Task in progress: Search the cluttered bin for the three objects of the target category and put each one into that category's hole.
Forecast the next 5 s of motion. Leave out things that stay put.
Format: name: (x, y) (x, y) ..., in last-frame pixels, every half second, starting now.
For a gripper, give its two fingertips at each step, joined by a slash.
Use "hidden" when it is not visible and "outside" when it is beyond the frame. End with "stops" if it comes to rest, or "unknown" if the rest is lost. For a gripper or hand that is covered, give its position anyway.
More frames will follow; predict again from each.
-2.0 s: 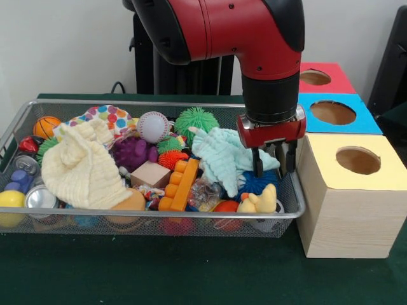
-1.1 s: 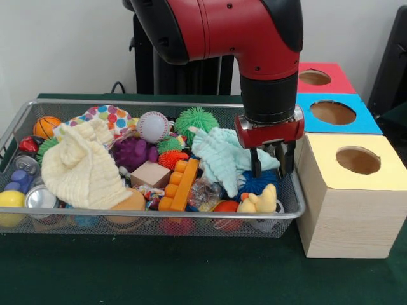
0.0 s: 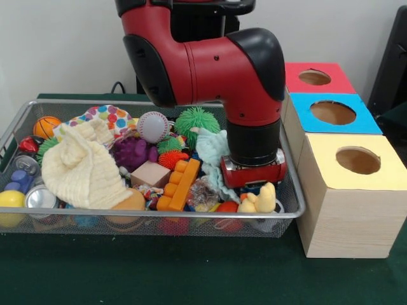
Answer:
yellow plush duck: (258, 201) (257, 200) (256, 200) (259, 201) (260, 202) (260, 202) (260, 202) (260, 202) (261, 202) (265, 202) (276, 201)
gripper: (263, 211)/(241, 215) (264, 214)/(242, 217) (264, 210)/(242, 213) (255, 188)/(232, 191) (254, 176)/(229, 178) (254, 178)/(230, 180) (257, 198)/(232, 200) (256, 200)/(232, 202) (257, 200)/(233, 203) (261, 201)/(237, 204) (277, 205)/(253, 210)

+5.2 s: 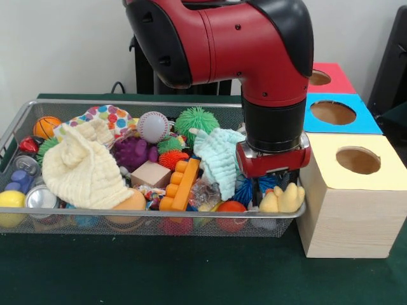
yellow plush duck: (282, 200) (282, 199) (282, 198) (282, 198) (282, 198) (285, 194) (290, 184) (293, 173) (295, 163) (300, 151) (301, 133)
gripper: (284, 203)/(260, 208) (284, 204)/(261, 211) (280, 207)/(265, 212) (272, 210)/(269, 210) (272, 209)/(269, 210) (276, 204)/(273, 205) (281, 194)/(278, 195) (284, 184)/(282, 185) (285, 175)/(282, 176) (294, 165)/(291, 166) (292, 144)/(288, 145)

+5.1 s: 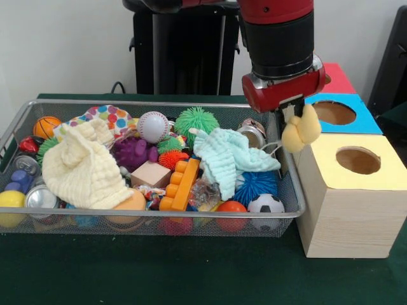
yellow plush duck: (301, 130) (307, 111) (331, 98) (350, 81) (335, 68) (322, 64) (317, 63) (319, 58) (321, 52) (318, 53) (314, 54)
gripper: (291, 141)/(288, 143) (292, 123)/(289, 124) (320, 113)/(317, 114) (338, 93)/(335, 95) (322, 79)/(320, 80) (310, 76)/(308, 77) (304, 73)/(302, 74) (309, 67)/(307, 68) (310, 60)/(308, 61) (308, 62)/(306, 63) (302, 63)/(301, 64)

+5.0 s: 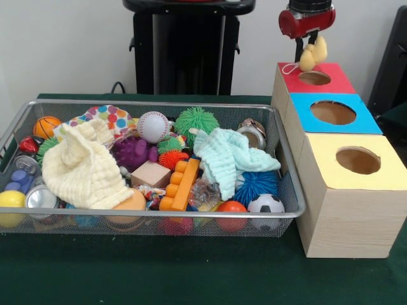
gripper: (302, 63)/(301, 64) (307, 61)/(292, 66) (308, 62)/(293, 66) (307, 63)/(292, 67) (293, 69)/(276, 73) (288, 72)/(270, 76) (288, 72)/(270, 77) (288, 72)/(269, 76) (277, 69)/(257, 72) (280, 53)/(258, 56) (296, 91)/(272, 95)

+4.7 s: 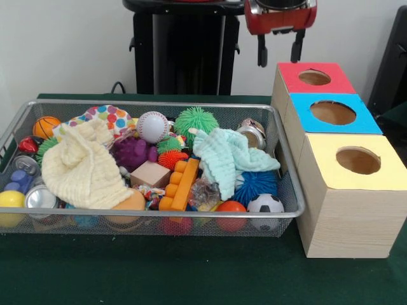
long orange toy brick: (179, 189) (179, 189) (179, 189) (179, 189) (179, 189) (179, 189) (182, 193) (179, 194) (173, 196) stops
small soccer ball: (266, 212) (266, 212) (266, 212) (266, 212) (266, 212) (266, 212) (266, 212) (266, 212) (266, 212) (266, 212) (271, 205)
mint green cloth: (231, 159) (231, 159) (231, 159) (231, 159) (231, 159) (231, 159) (235, 158) (233, 157) (226, 156) stops
gripper: (287, 63)/(264, 67) (298, 107)/(274, 111) (292, 122)/(269, 125) (282, 127)/(258, 130) (253, 147)/(229, 149) (212, 172)/(187, 174) (209, 182)/(186, 184) (204, 186)/(181, 188) (193, 188)/(169, 190) (186, 190)/(162, 192) (184, 200)/(161, 204)

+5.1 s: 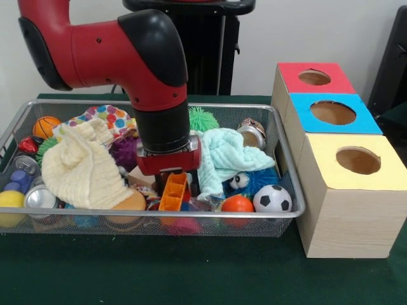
long orange toy brick: (173, 197) (176, 197) (176, 197) (178, 189) (167, 188) stops
gripper: (190, 202)/(166, 205) (195, 203)/(172, 207) (195, 202)/(172, 206) (191, 181)/(168, 185) (175, 162)/(164, 164) (169, 160)/(169, 160) (179, 154)/(179, 154) (214, 141)/(189, 146) (244, 133)/(221, 139) (263, 133)/(241, 140) (264, 141)/(243, 148)

